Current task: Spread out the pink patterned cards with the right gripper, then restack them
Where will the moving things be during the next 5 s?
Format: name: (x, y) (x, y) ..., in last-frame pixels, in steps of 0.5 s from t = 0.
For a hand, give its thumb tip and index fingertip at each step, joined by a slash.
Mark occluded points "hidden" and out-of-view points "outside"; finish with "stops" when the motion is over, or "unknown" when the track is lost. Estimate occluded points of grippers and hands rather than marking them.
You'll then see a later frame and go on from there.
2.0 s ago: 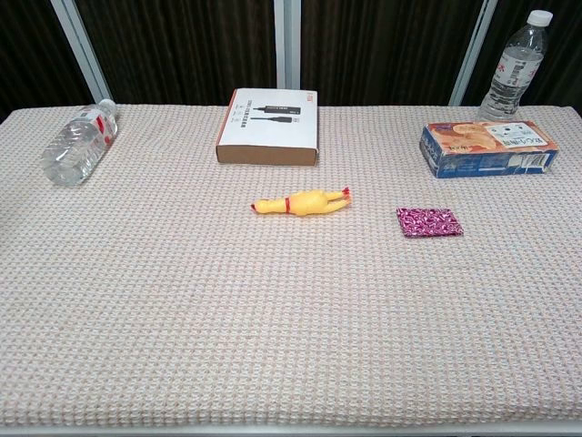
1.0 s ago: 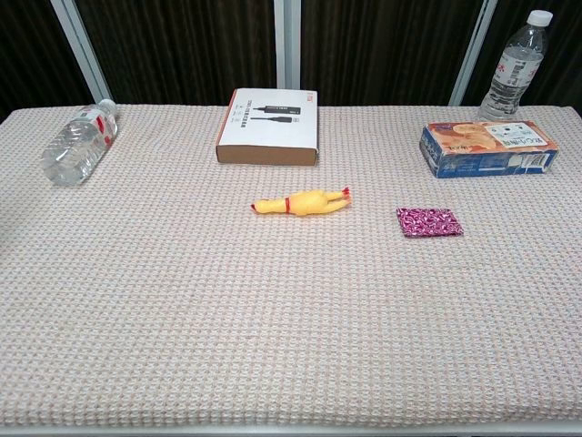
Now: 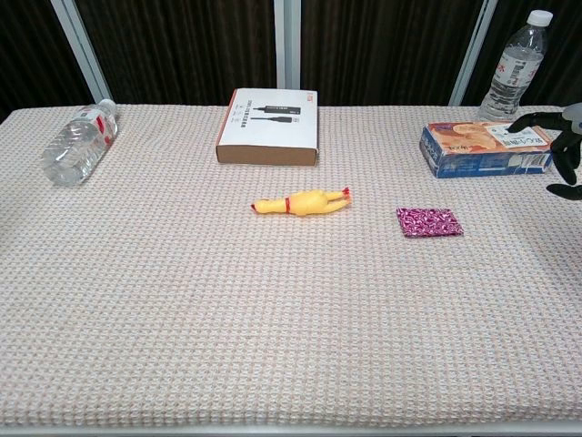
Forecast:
pink patterned card: (429, 222) (429, 222) (429, 222) (429, 222) (429, 222) (429, 222) (429, 222) (430, 225) (431, 230) (434, 240) (441, 248)
five-fingered robot hand: (547, 188)/(509, 130) (525, 182)/(493, 167) (497, 188)/(470, 188) (467, 195)/(444, 196) (456, 202)/(435, 203) (455, 206)/(436, 209) (454, 206)/(435, 210) (453, 211)/(434, 214) (453, 220)/(432, 221) (457, 228)/(436, 229) (466, 237)/(447, 241)

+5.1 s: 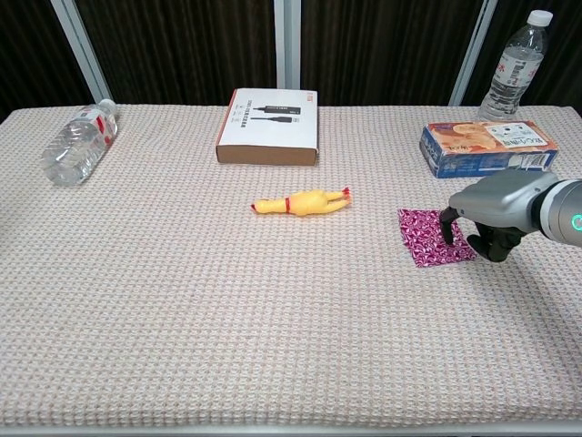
pink patterned card: (442, 249) (442, 249) (442, 250) (440, 254) (437, 260) (434, 264) (431, 266) stops
pink patterned card: (432, 229) (432, 229) (432, 230) (433, 230) (433, 230) (432, 231) (431, 231) (431, 231) (433, 231) (438, 231) (455, 229)
five-fingered robot hand: (468, 239)/(449, 243) (467, 231)/(449, 237) (464, 225)/(446, 229) (463, 232)/(445, 236) (458, 238)/(440, 243) (458, 241)/(440, 247) (454, 241)/(437, 246) (444, 227)/(426, 232) (436, 227)/(419, 231) (449, 228)/(432, 233) (469, 226)/(451, 230)

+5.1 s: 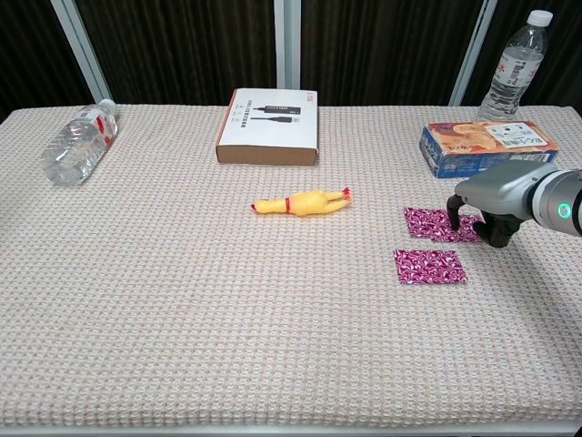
pink patterned card: (458, 229) (463, 229) (462, 228) (469, 229) (478, 229) (477, 229) (482, 229) (497, 231) (516, 236) stops
five-fingered robot hand: (474, 225)/(455, 229) (492, 225)/(474, 229) (468, 219)/(447, 219) (478, 226)/(457, 226) (501, 225)/(478, 226) (480, 219)/(457, 218) (467, 220)/(445, 220) (481, 222)/(460, 224) (500, 219)/(478, 220) (475, 204)/(455, 184) (451, 214)/(440, 180)

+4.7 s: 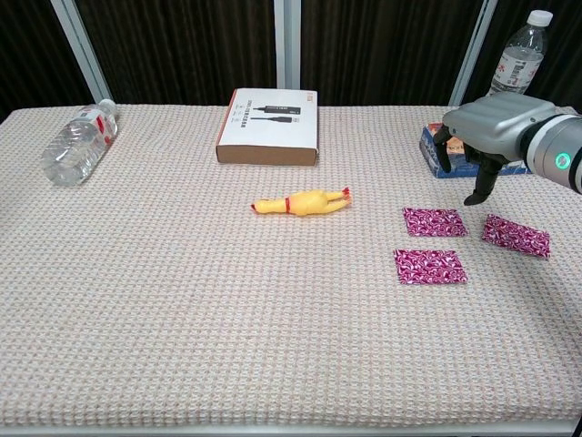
pink patterned card: (435, 222) (435, 222) (435, 222) (435, 222) (435, 222) (435, 222) (438, 224) (440, 224) (433, 218) (440, 235) (436, 256)
five-fingered robot hand: (466, 203)/(447, 171) (441, 221)/(436, 186) (444, 228)/(440, 194) (442, 239)/(439, 203) (432, 241)/(431, 201) (429, 243)/(430, 204) (440, 244)/(436, 210) (450, 239)/(438, 208) (446, 232)/(433, 201) (453, 253)/(442, 217) (447, 275)/(436, 237)

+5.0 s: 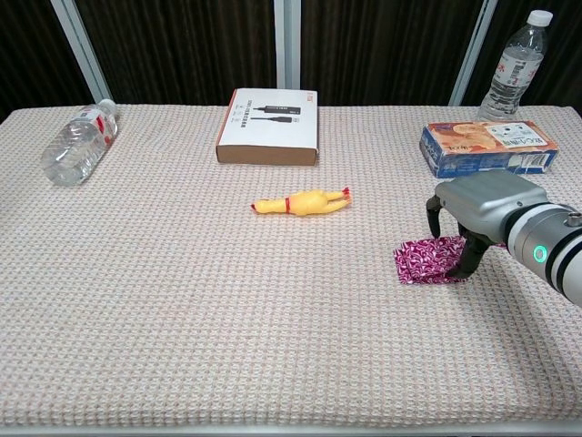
pink patterned card: (436, 256) (430, 265) (426, 269) stops
five-fingered robot hand: (447, 275)/(436, 237) (442, 283)/(431, 245) (436, 288)/(425, 249) (418, 285)/(421, 236) (479, 239)/(481, 192) (527, 236)/(537, 199) (526, 247)/(537, 213) (517, 251)/(528, 218) (524, 254)/(527, 221) (537, 258)/(527, 225) (531, 245)/(520, 213)

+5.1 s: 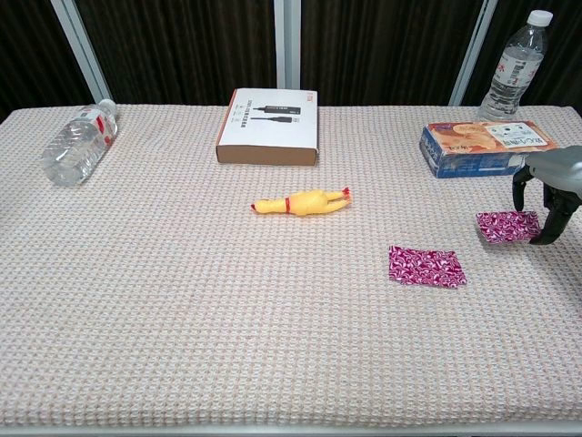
pink patterned card: (508, 227) (467, 233) (426, 259) (423, 258) (429, 259) (436, 263) (426, 264) (418, 262) (420, 261) stops
five-fingered robot hand: (530, 242)/(519, 210) (490, 249)/(476, 214) (447, 273)/(436, 238) (444, 272)/(433, 237) (449, 276)/(442, 239) (456, 280)/(447, 244) (443, 282)/(440, 245) (424, 283)/(440, 245) (433, 283)/(448, 244) (459, 262)/(471, 218) (522, 202)/(526, 144)

